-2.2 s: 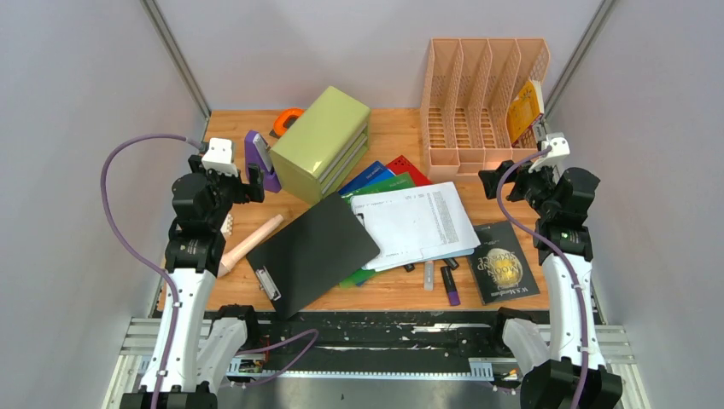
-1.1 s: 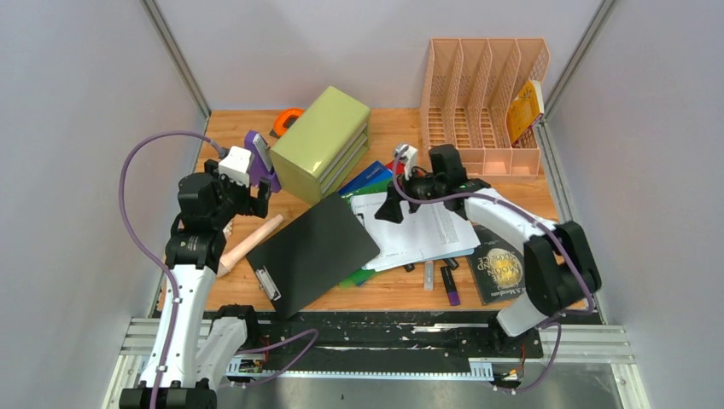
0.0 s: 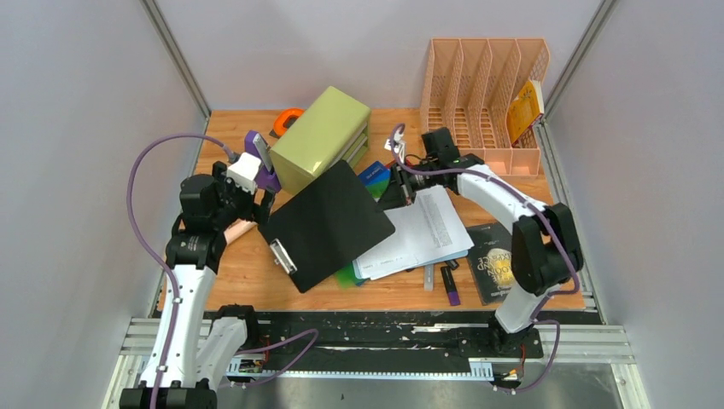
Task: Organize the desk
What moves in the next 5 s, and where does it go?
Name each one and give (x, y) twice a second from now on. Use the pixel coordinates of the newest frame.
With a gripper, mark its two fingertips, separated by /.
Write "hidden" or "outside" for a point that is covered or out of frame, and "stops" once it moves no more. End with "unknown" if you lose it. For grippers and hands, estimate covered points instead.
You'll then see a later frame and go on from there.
black clipboard: (325, 226) (366, 210) (384, 211) (385, 215) (385, 218) (386, 221) (384, 218) (380, 210) (377, 195) (375, 173) (372, 157)
robot's left gripper: (242, 182)/(273, 197) (254, 176)/(283, 196) (279, 174)/(302, 189) (294, 188)/(312, 204) (313, 201)/(328, 224) (342, 171)/(352, 196) (368, 187)/(372, 209) (370, 199)/(370, 199) (358, 148)/(358, 148) (356, 135)/(356, 135) (356, 130)/(356, 130)
robot's right gripper: (374, 210)/(374, 209) (407, 186)/(407, 185) (425, 185)/(425, 185) (428, 185)/(428, 185) (427, 188)/(427, 188) (429, 194)/(429, 193) (429, 196)/(429, 195) (427, 188)/(432, 181) (421, 155)/(439, 133) (369, 211)/(382, 178) (372, 240)/(381, 205)

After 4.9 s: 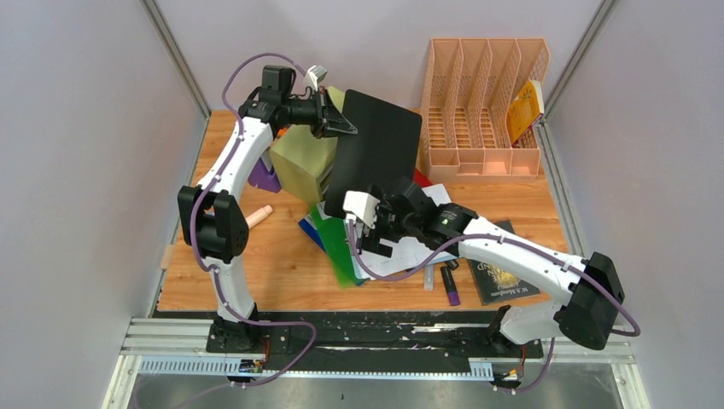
black clipboard: (373, 158) (371, 156) (368, 154) (416, 112) (474, 63) (464, 82) (455, 97) (453, 96) (448, 106) (450, 113) (447, 121)
robot's left gripper: (357, 131)/(357, 131) (357, 136)/(357, 136) (352, 134)/(352, 134) (337, 124)/(354, 119) (316, 119)/(337, 118) (310, 127)/(333, 129) (307, 130)/(330, 133) (307, 134)/(330, 137) stops
robot's right gripper: (369, 243)/(376, 208) (378, 235)/(387, 203) (383, 199)/(386, 193) (409, 150)/(411, 147) (488, 101)/(492, 99) (476, 103)/(479, 101) (461, 107)/(465, 106) (461, 106)/(464, 105) (450, 106)/(469, 102) (444, 110)/(465, 105) (442, 158)/(462, 153)

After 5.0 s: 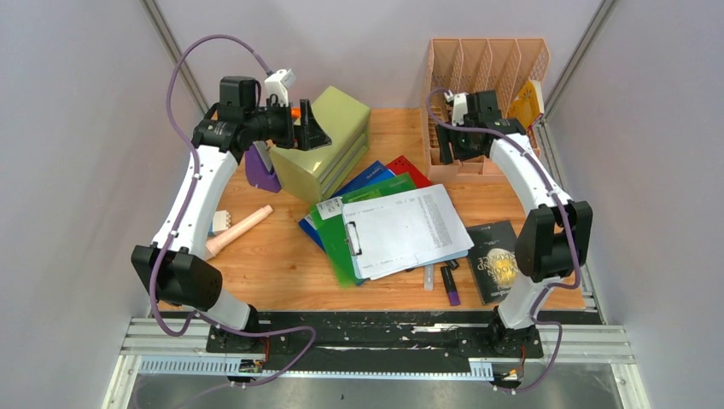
black clipboard: (447, 122) (448, 115) (451, 89) (448, 96) (438, 93) stops
robot's left gripper: (308, 137)/(330, 140) (307, 138)/(330, 141) (307, 138)/(330, 141) (306, 138)/(329, 141) (306, 137)/(329, 140) (305, 137)/(328, 142) (296, 168)/(320, 187) (288, 175)/(313, 194) (289, 176)/(313, 196) stops
robot's right gripper: (443, 160)/(464, 154) (458, 156)/(459, 155) (469, 102)/(470, 101) (462, 111)/(464, 110) (452, 99)/(462, 97) (435, 131)/(458, 125) (393, 231)/(404, 204) (393, 273)/(395, 242) (388, 267)/(390, 241) (395, 253)/(395, 248) (398, 252)/(398, 249)

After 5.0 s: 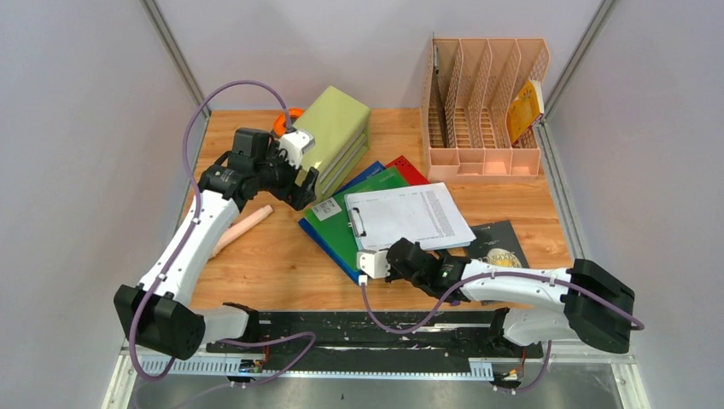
light blue clipboard with paper: (408, 220) (411, 225) (408, 225) (405, 208) (402, 204) (400, 206) (397, 207) (395, 208) (391, 203) (418, 169) (422, 161)
robot's left gripper: (292, 179)/(316, 198) (304, 182)/(325, 202) (307, 179)/(327, 200) (315, 163)/(334, 186) (325, 160)/(339, 189) (354, 179)/(356, 213) (367, 199)/(367, 199) (360, 192)/(360, 192) (355, 194)/(355, 195) (342, 144)/(354, 179) (337, 131)/(358, 152)
robot's right gripper: (398, 251)/(398, 249) (399, 259)/(399, 256) (395, 256)/(396, 252) (393, 198)/(394, 196) (391, 205)/(391, 203) (387, 208)/(388, 207) (389, 201)/(390, 199) (385, 199)/(393, 178) (384, 200)/(385, 199) (416, 154)/(417, 153) (432, 136)/(432, 135)

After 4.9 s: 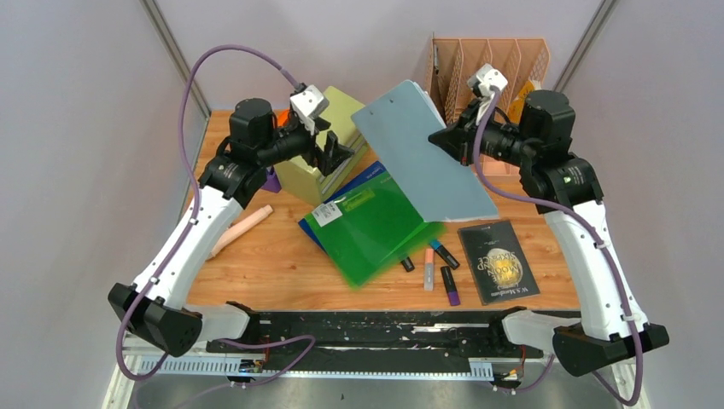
light blue clipboard with paper: (424, 155) (417, 176) (408, 195) (395, 206) (384, 216) (394, 193) (444, 111) (470, 65) (460, 61) (454, 68) (450, 77)
robot's left gripper: (331, 126)/(354, 151) (362, 147)/(372, 165) (365, 170)/(365, 171) (367, 191)/(367, 192) (365, 193)/(365, 194) (366, 168)/(368, 197) (329, 121)/(350, 157) (334, 132)/(356, 163) (338, 133)/(358, 164) (341, 138)/(362, 166) (344, 142)/(364, 170)
robot's right gripper: (430, 137)/(431, 136) (425, 153)/(425, 152) (421, 166)/(421, 165) (406, 183)/(409, 164) (391, 193)/(396, 177) (398, 178)/(399, 177) (461, 79)/(463, 79) (494, 32)/(496, 32) (476, 32)/(478, 31) (469, 30)/(470, 30) (456, 60)/(458, 60)

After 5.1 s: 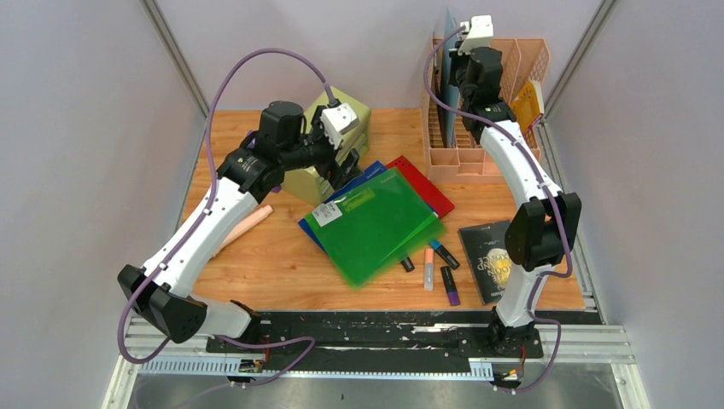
light blue clipboard with paper: (449, 79) (448, 79) (447, 92) (445, 94) (443, 96) (444, 96) (444, 95) (442, 93) stops
robot's left gripper: (344, 143)/(364, 171) (345, 144)/(365, 172) (346, 148)/(365, 176) (340, 149)/(359, 178) (336, 152)/(356, 180) (339, 154)/(357, 183) (338, 158)/(356, 186) (338, 158)/(356, 186) (337, 157)/(355, 186) (335, 156)/(353, 185) (328, 164)/(347, 192)
robot's right gripper: (457, 58)/(458, 58) (455, 55)/(457, 55) (440, 80)/(458, 78) (432, 74)/(468, 70) (434, 81)/(470, 72) (422, 106)/(448, 97) (435, 99)/(442, 96) (440, 94)/(444, 92) (431, 92)/(448, 85) (430, 94)/(454, 84) (429, 114)/(460, 94)

